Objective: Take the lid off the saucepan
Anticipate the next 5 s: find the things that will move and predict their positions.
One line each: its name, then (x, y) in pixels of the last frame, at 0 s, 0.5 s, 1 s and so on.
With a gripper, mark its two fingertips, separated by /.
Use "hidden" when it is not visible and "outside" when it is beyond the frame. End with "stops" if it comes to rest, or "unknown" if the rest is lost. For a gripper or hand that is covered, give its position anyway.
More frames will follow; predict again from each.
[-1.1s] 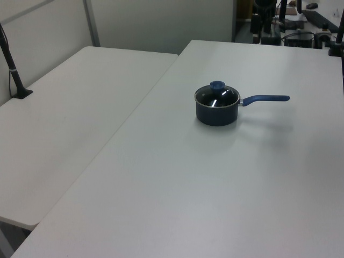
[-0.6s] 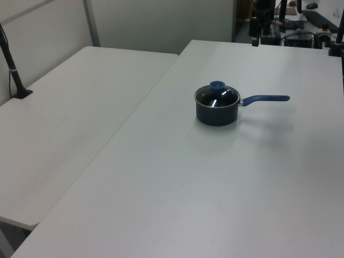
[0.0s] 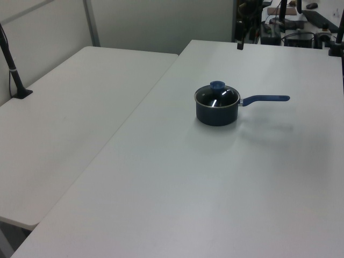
glass lid with blue knob: (217, 95) (217, 95) (217, 95) (217, 95) (217, 95) (217, 92) (216, 83) (219, 91) (237, 126) (247, 145) (249, 154)
gripper: (251, 41)/(240, 50) (232, 59)/(222, 68) (221, 79)/(213, 90) (221, 81)/(213, 93) (220, 85)/(214, 94) (221, 82)/(215, 90) (220, 68)/(214, 76) (220, 77)/(216, 86) (238, 114)/(235, 126) (248, 134)/(246, 148) (250, 142)/(248, 156)

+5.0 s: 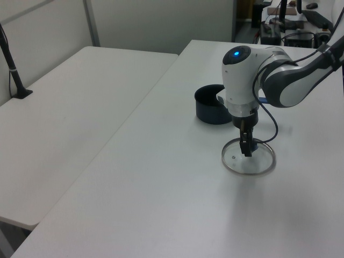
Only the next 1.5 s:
gripper: (250, 142)/(248, 156) (250, 139)/(248, 158) (251, 100)/(247, 118) (260, 53)/(254, 66)

